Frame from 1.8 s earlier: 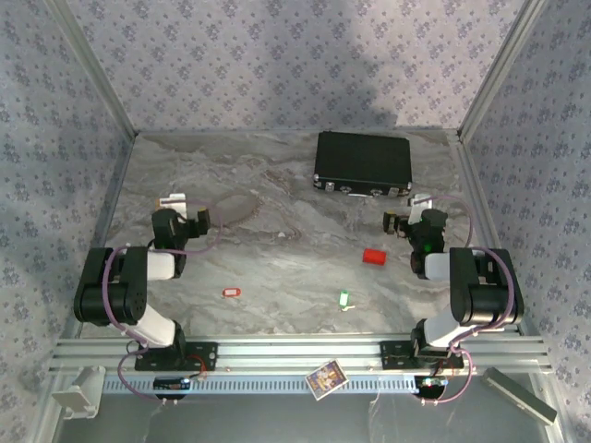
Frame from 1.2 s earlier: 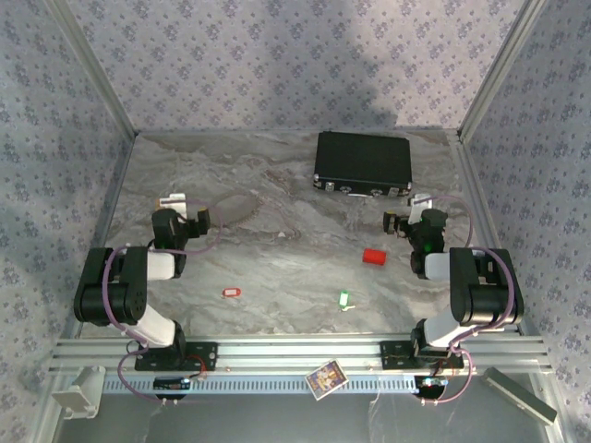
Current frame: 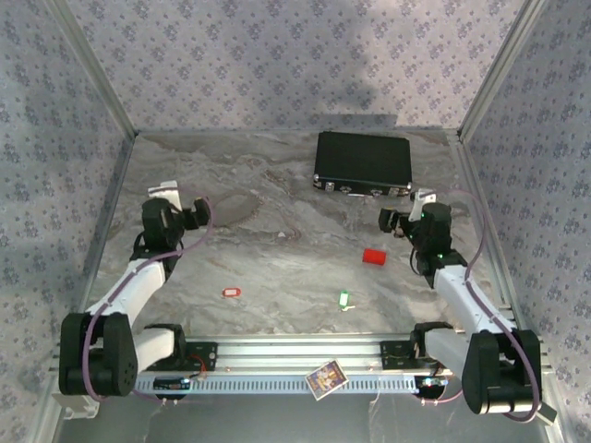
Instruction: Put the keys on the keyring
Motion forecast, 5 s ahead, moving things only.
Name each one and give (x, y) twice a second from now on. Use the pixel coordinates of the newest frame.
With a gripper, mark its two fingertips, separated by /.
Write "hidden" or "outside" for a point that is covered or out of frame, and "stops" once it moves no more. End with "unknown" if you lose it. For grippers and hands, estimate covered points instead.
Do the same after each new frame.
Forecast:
metal keyring disc with small rings: (235, 209) (235, 209) (235, 209) (235, 209) (238, 210) (261, 234) (272, 259) stops
robot's left gripper: (171, 204)/(202, 199) (195, 223)/(220, 213) (192, 222)/(213, 212) (200, 212)/(212, 207) (209, 218)/(212, 217) (228, 235)/(228, 234) (235, 252)/(244, 248) (224, 241)/(238, 236) (220, 241)/(235, 236) (215, 240)/(230, 235) (215, 240)/(229, 235)
robot's right gripper: (386, 210)/(414, 213) (346, 238)/(368, 241) (332, 242)/(353, 244) (336, 240)/(355, 242) (336, 240)/(355, 242) (336, 238)/(356, 240) (339, 239)/(358, 241) (318, 241)/(338, 241) (288, 244)/(301, 242) (293, 254)/(300, 251) (298, 254)/(301, 253)

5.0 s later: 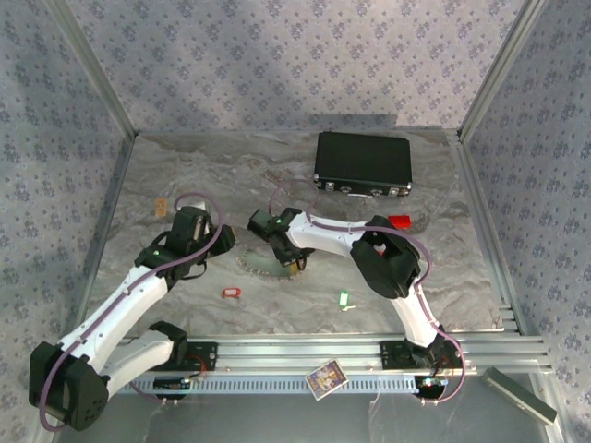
metal keyring disc with small rings: (271, 258) (269, 258) (267, 256) (269, 258) (271, 260) (275, 261) (278, 262) (274, 263) (276, 264) (282, 265) (286, 265)
robot's left gripper: (215, 240)/(229, 235) (214, 240)/(228, 235) (210, 218)/(227, 217) (232, 205)/(244, 215) (255, 215)/(260, 228) (269, 236)/(270, 245) (271, 244)/(271, 251) (271, 248)/(271, 249) (271, 247)/(271, 247) (278, 245)/(278, 245) (282, 246)/(282, 246)
robot's right gripper: (298, 254)/(301, 253) (300, 251)/(300, 251) (290, 236)/(290, 235) (288, 231)/(289, 230) (283, 242)/(283, 242) (283, 242)/(283, 241) (278, 244)/(278, 244) (275, 246)/(276, 246) (294, 250)/(296, 237) (287, 254)/(289, 245) (289, 250)/(290, 242)

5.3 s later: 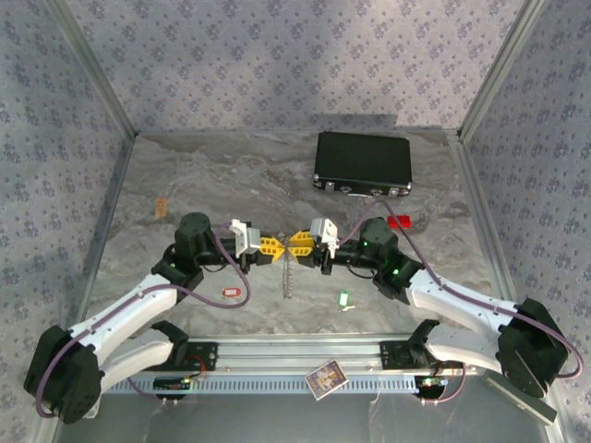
robot's right gripper: (289, 249)/(290, 242) (286, 249)/(286, 249) (289, 242)/(289, 242) (284, 244)/(284, 244) (282, 247)/(282, 247) (282, 247)/(282, 247) (301, 248)/(302, 237) (296, 248)/(298, 238) (290, 249)/(290, 248) (288, 243)/(288, 242) (285, 248)/(285, 248)

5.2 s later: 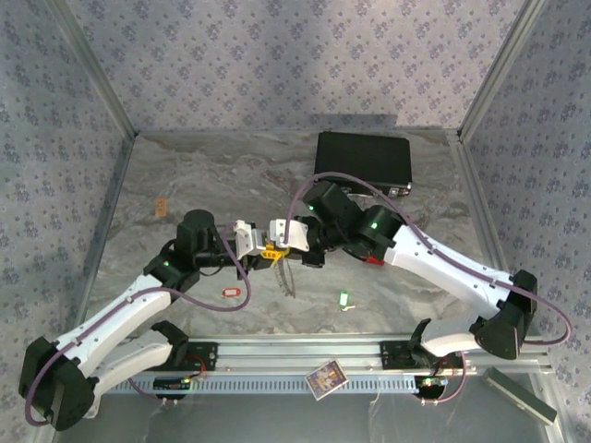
metal keyring disc with small rings: (285, 269) (289, 269) (292, 268) (293, 266) (293, 268) (292, 269) (291, 267) (291, 261) (291, 256) (291, 252) (292, 249)
robot's left gripper: (281, 250)/(282, 254) (283, 253)/(283, 253) (284, 252)/(284, 252) (283, 249)/(284, 252) (276, 243)/(278, 253) (279, 249)/(280, 253) (280, 248)/(280, 248) (277, 238)/(277, 238) (278, 237)/(278, 237) (278, 234)/(278, 234) (275, 224)/(275, 224)
robot's right gripper: (283, 250)/(283, 250) (295, 250)/(296, 241) (288, 252)/(289, 245) (285, 249)/(285, 249) (286, 243)/(286, 242) (285, 252)/(285, 251) (286, 252)/(288, 238) (297, 262)/(303, 247) (294, 246)/(294, 246) (293, 246)/(293, 245) (288, 238)/(288, 238)

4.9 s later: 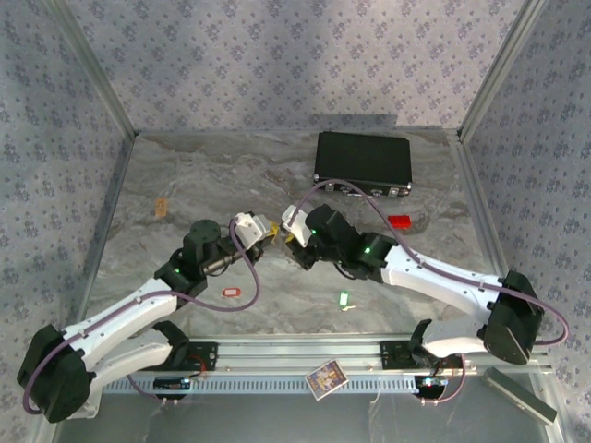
metal keyring disc with small rings: (292, 248) (293, 250) (295, 252) (293, 253) (293, 252) (293, 250) (291, 251) (287, 261) stops
robot's left gripper: (276, 226)/(276, 226) (276, 218)/(276, 218) (283, 219)/(283, 219) (289, 226)/(289, 226) (290, 228)/(290, 228) (286, 224)/(290, 235) (278, 231)/(282, 243) (286, 243)/(286, 244) (286, 245)/(286, 245) (287, 247)/(287, 247) (288, 250)/(288, 250)
robot's right gripper: (289, 240)/(289, 240) (274, 247)/(283, 234) (303, 233)/(307, 224) (296, 232)/(299, 223) (294, 231)/(294, 228) (294, 232)/(294, 231) (295, 235)/(295, 235) (288, 242)/(289, 242) (305, 247)/(307, 237) (295, 256)/(297, 247) (292, 253)/(293, 245)

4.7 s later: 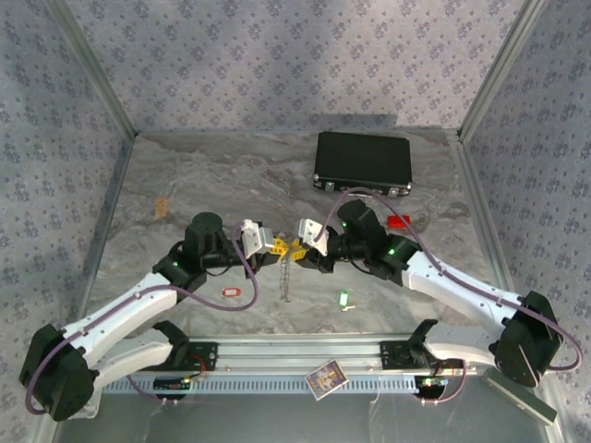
robot's right gripper: (291, 256)/(292, 248) (295, 254)/(297, 246) (319, 269)/(327, 264) (338, 307)/(348, 306) (335, 308)/(346, 307) (340, 308)/(346, 308) (344, 308)/(346, 308) (344, 308)/(346, 307) (345, 307)/(347, 307) (344, 301)/(344, 301) (335, 270)/(335, 269)

